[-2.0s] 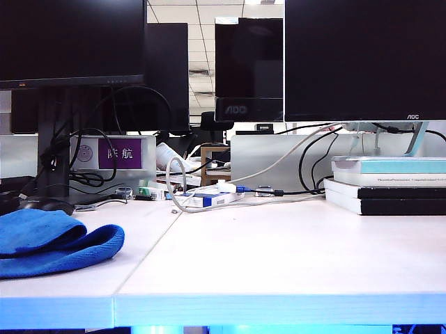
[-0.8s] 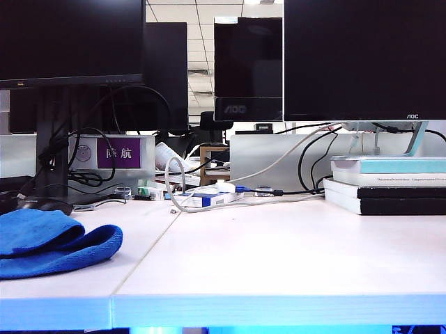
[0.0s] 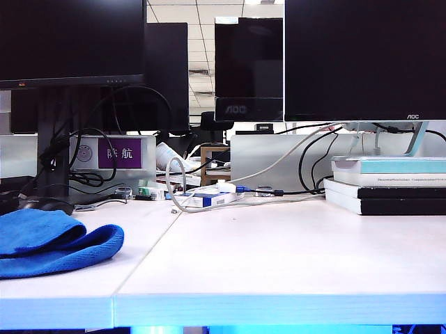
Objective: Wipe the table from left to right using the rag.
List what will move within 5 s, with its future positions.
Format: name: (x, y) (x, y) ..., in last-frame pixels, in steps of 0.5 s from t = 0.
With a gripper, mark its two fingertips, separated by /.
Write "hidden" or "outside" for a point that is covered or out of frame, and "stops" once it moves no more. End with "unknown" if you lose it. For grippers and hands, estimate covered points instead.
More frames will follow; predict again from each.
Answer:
blue rag: (43, 246) (43, 246) (43, 246) (43, 246) (43, 246) (43, 246) (33, 245) (17, 244) (0, 242) (0, 242) (6, 243)
robot's left gripper: outside outside (21, 73)/(22, 72) (49, 153)/(57, 151) (33, 205)/(56, 203) (29, 209)/(52, 207) (24, 246)/(37, 246) outside/(0, 245) outside outside outside

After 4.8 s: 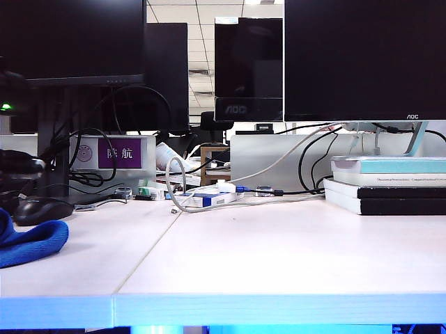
blue rag: (0, 241) (18, 245) (35, 248) (50, 250) (74, 253) (109, 254) (153, 253) (213, 252) (261, 252) (293, 254) (318, 255)
robot's left gripper: outside (12, 249)/(13, 250) (41, 251)/(42, 251) (57, 251)/(58, 251) (85, 252)/(87, 252) (140, 249)/(142, 249) (168, 247)/(169, 247) (228, 244)/(230, 244) (269, 248)/(271, 247) (310, 249)/(311, 249) (328, 253)/(329, 253)

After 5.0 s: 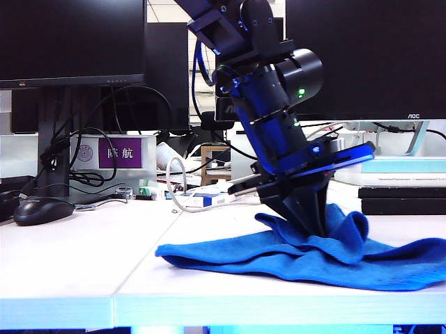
blue rag: (320, 255) (340, 256) (375, 256) (396, 255) (417, 255) (441, 251) (444, 251) (445, 251) (445, 249) (445, 252) (445, 255)
robot's left gripper: (329, 254)/(330, 253) (339, 253)/(341, 253) (383, 250)/(385, 250) (416, 255)/(418, 255) outside outside outside outside outside outside outside

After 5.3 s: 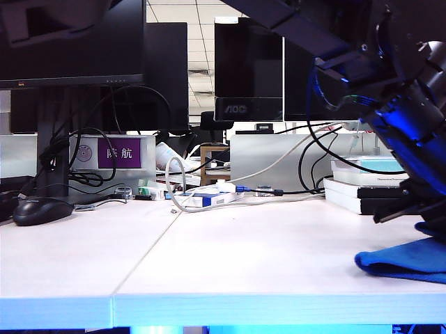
blue rag: (445, 257) (445, 257) (445, 257) (445, 257) (445, 257) (445, 256) (445, 256) (445, 254) (445, 245) (445, 242) (445, 239)

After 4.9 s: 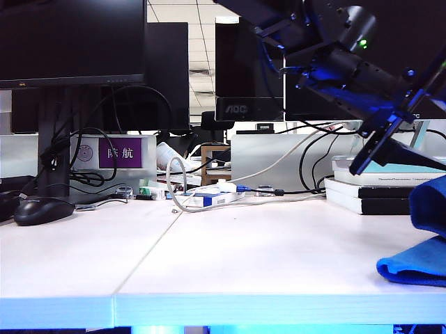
robot's left gripper: outside outside outside outside outside (436, 180)/outside (422, 147)/outside (413, 74)/(414, 72) (352, 10)/(353, 10) outside outside

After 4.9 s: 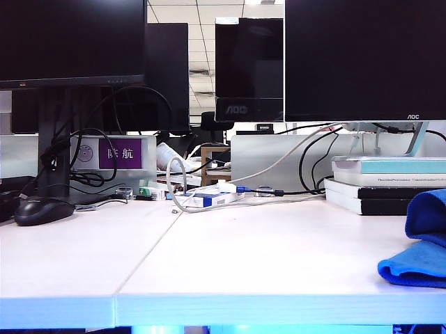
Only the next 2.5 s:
robot's left gripper: outside outside outside (68, 68)/(68, 68) outside outside

